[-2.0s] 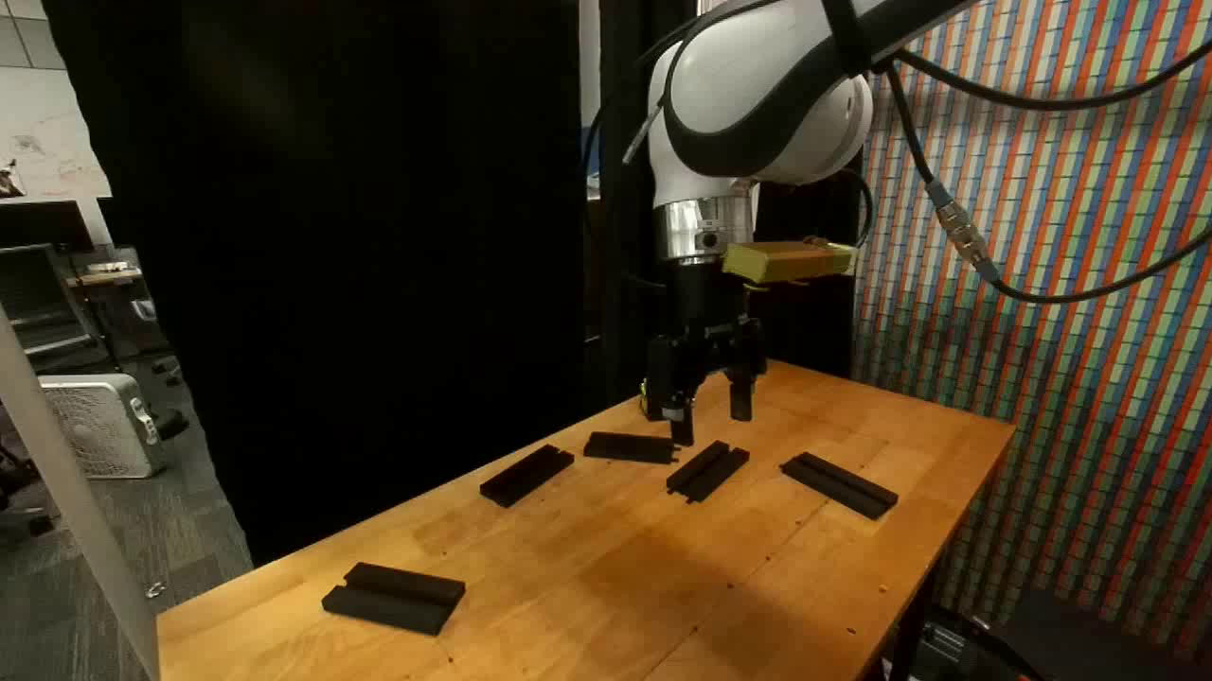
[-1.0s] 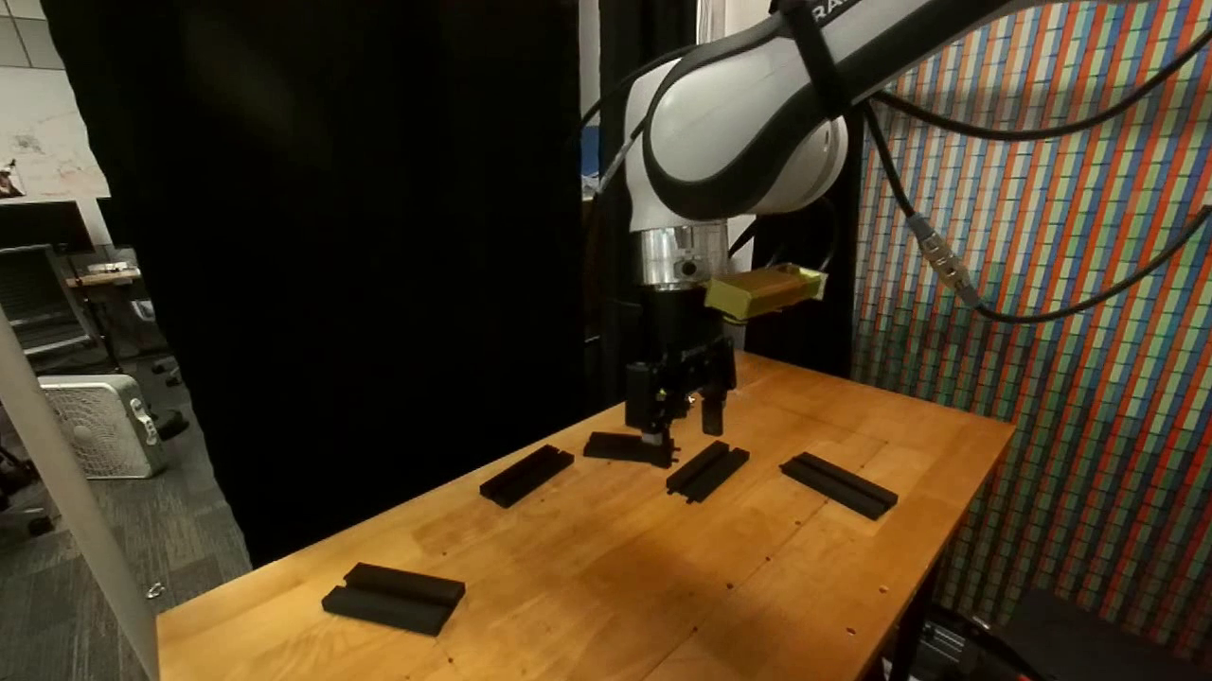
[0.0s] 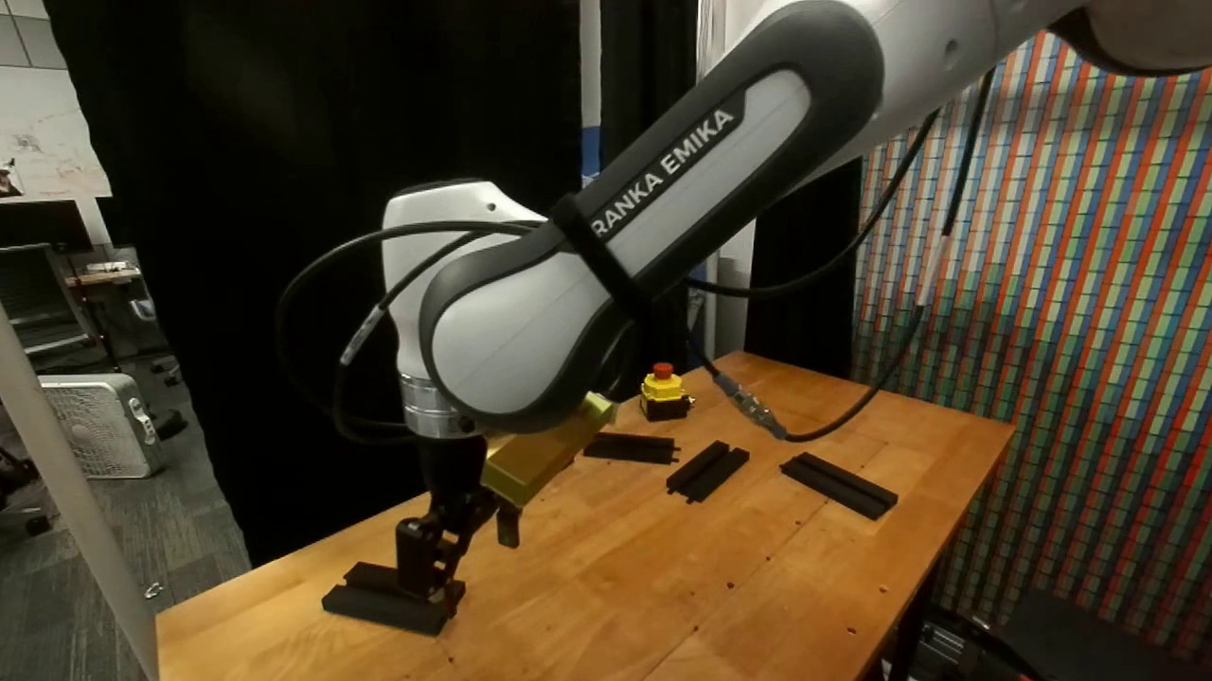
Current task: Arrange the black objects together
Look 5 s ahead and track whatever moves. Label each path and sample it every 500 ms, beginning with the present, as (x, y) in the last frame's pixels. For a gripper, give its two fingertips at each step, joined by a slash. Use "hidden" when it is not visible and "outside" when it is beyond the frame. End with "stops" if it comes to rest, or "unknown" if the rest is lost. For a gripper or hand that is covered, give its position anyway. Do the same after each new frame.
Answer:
black grooved track piece: (394, 598) (394, 598) (394, 598) (394, 598) (394, 598) (397, 592) (418, 568) (469, 505) (527, 459) (545, 460) (539, 468)
gripper: (508, 543)/(450, 607) (441, 570)/(381, 641) (401, 571)/(343, 641) (403, 561)/(354, 623) (419, 564)/(373, 621) (417, 566)/(376, 616) (431, 555)/(400, 592) (479, 493)/(462, 523) (533, 447)/(539, 469) (544, 465)/(566, 481) (522, 454)/(547, 472)

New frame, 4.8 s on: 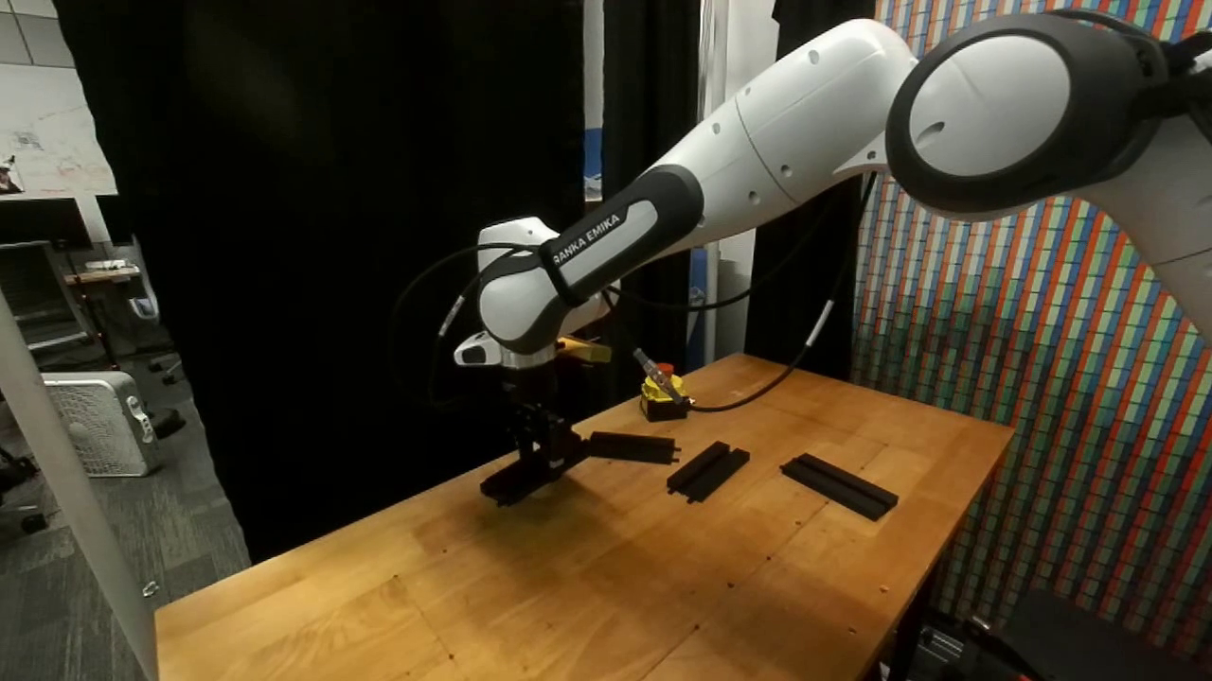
black grooved track piece: (526, 475) (526, 475) (526, 475) (526, 475) (526, 475) (526, 475) (526, 475) (526, 475) (526, 475) (529, 474) (546, 456)

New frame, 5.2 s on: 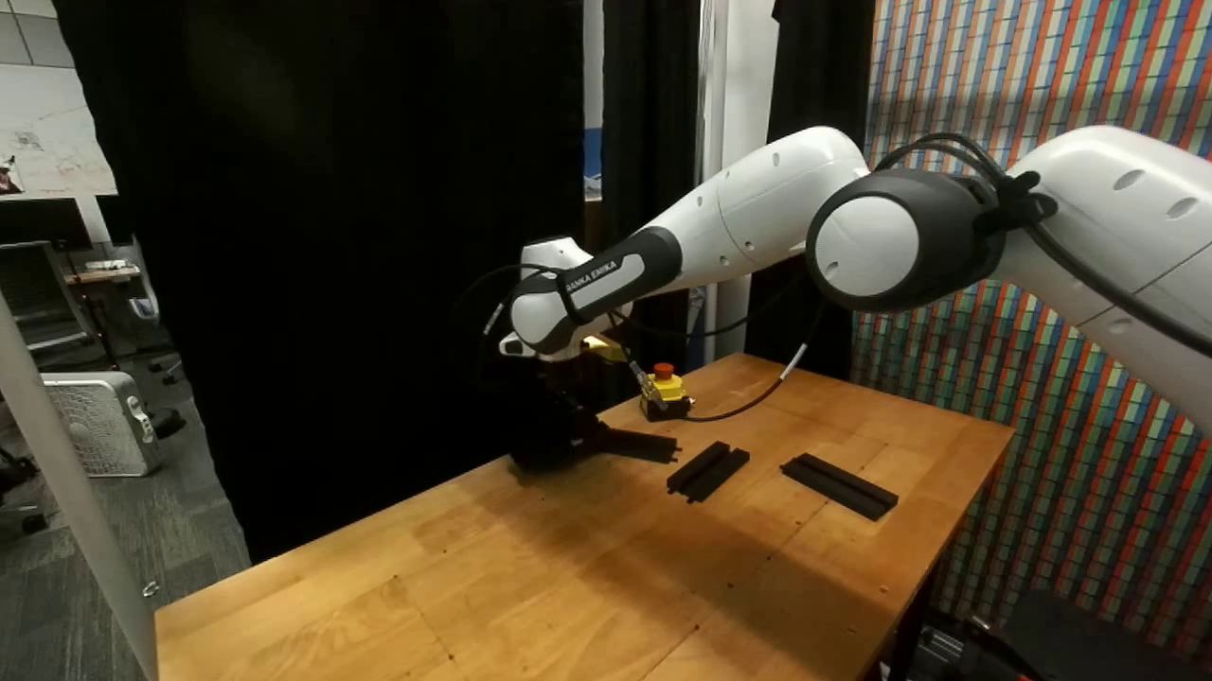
black grooved track piece: (559, 439) (593, 404) (607, 407) (615, 418) (621, 422) (624, 422) (627, 428) stops
black grooved track piece: (555, 446) (590, 412) (603, 414) (612, 424) (617, 428) (620, 428) (623, 434) stops
gripper: (560, 439)/(577, 455) (592, 403)/(598, 417) (621, 412)/(614, 426) (627, 421)/(608, 434) (637, 425)/(615, 439) (640, 425)/(624, 442) (641, 430)/(630, 449) stops

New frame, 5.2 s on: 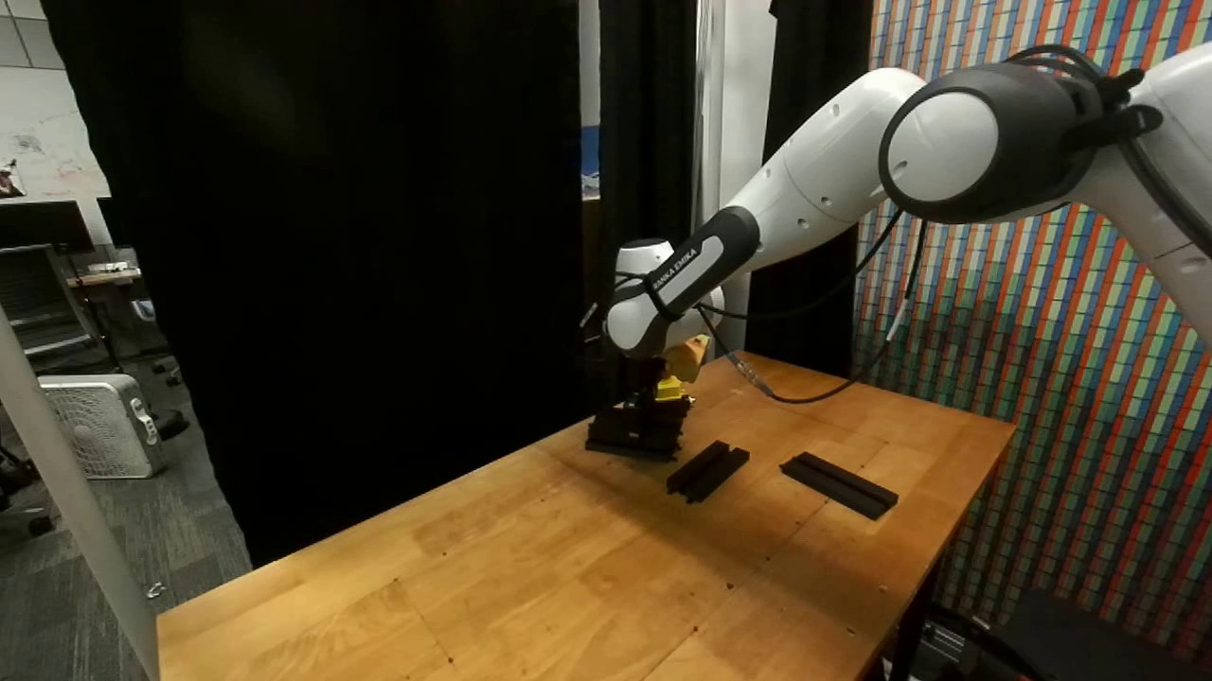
gripper: (647, 425)/(639, 445) (649, 425)/(639, 445) (653, 429)/(642, 448) (654, 434)/(641, 452) (650, 438)/(637, 455) (645, 440)/(633, 458) (642, 440)/(634, 458) (640, 441)/(634, 458) (645, 442)/(637, 467) (638, 425)/(630, 450) (657, 402)/(652, 427)

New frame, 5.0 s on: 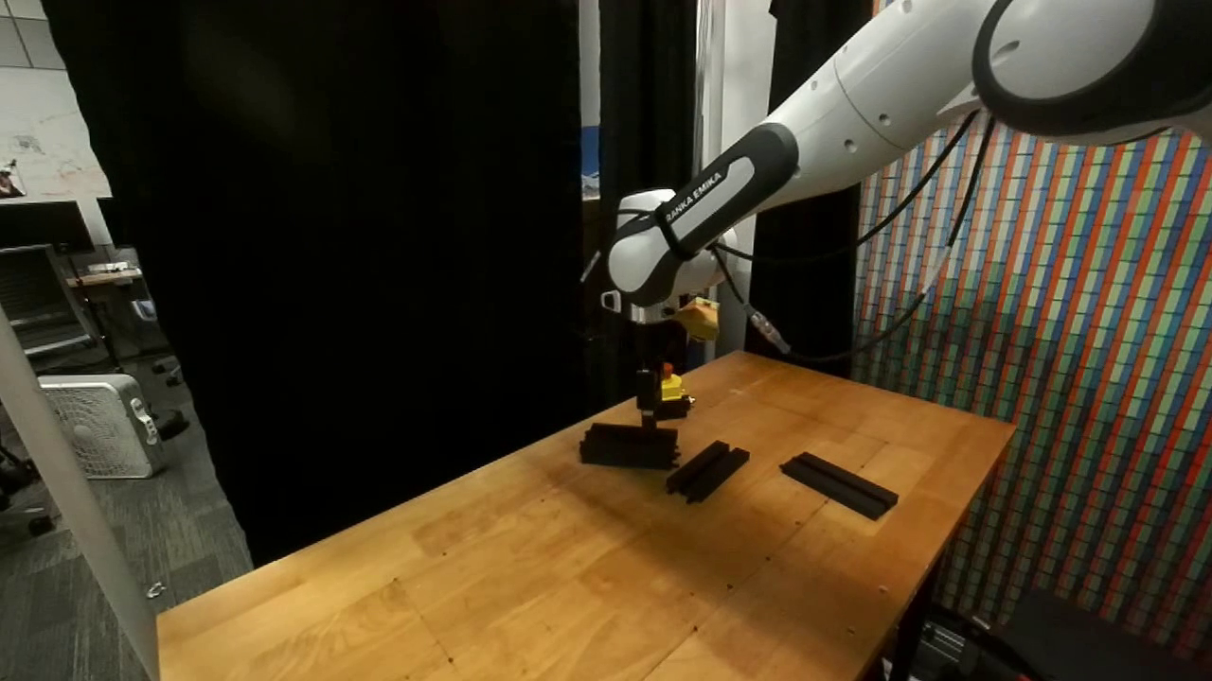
gripper: (657, 402)/(652, 427) (685, 393)/(702, 417) (699, 414)/(727, 438) (703, 432)/(737, 456) (706, 449)/(741, 473) (701, 447)/(736, 469) (700, 443)/(735, 467) (700, 444)/(735, 467) (696, 449)/(731, 471) (698, 445)/(724, 463) (712, 441)/(739, 458)

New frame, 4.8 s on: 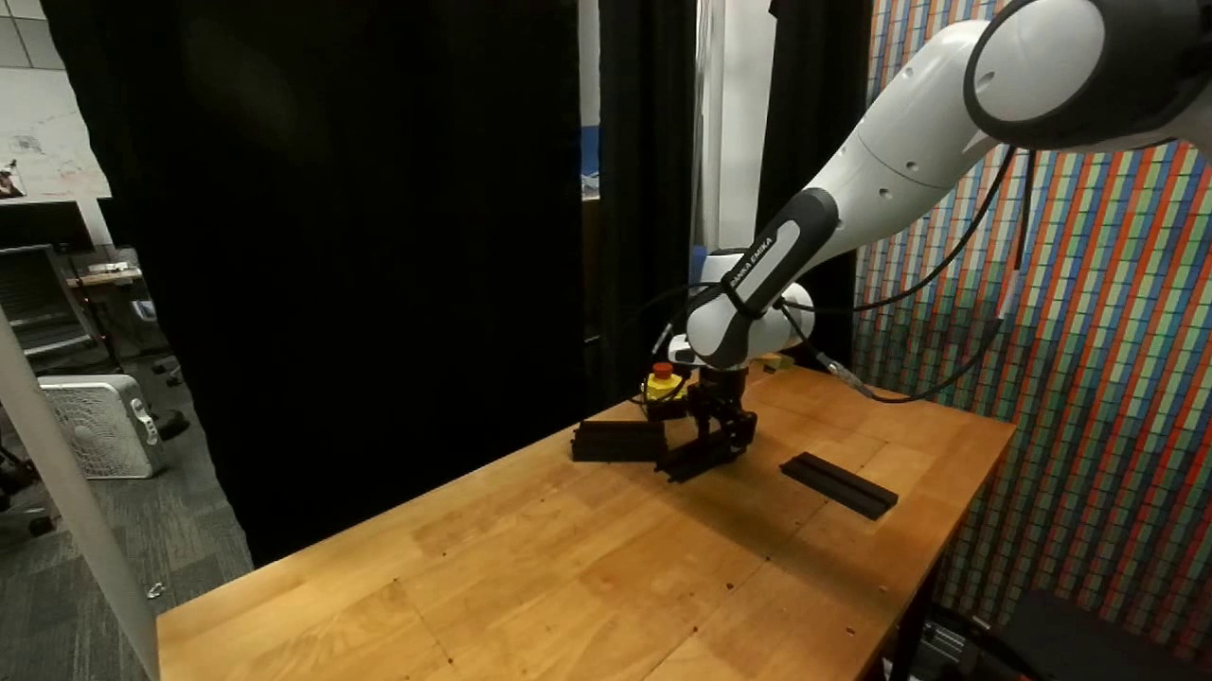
black grooved track piece: (699, 456) (715, 451) (706, 441) (661, 420) (634, 415) (617, 415) (615, 416) (615, 417) (615, 419) stops
gripper: (706, 443)/(731, 460) (721, 438)/(748, 455) (713, 427)/(740, 443) (678, 412)/(690, 428) (647, 408)/(646, 427) (641, 417)/(638, 438) (640, 412)/(636, 434) (640, 416)/(636, 439) stops

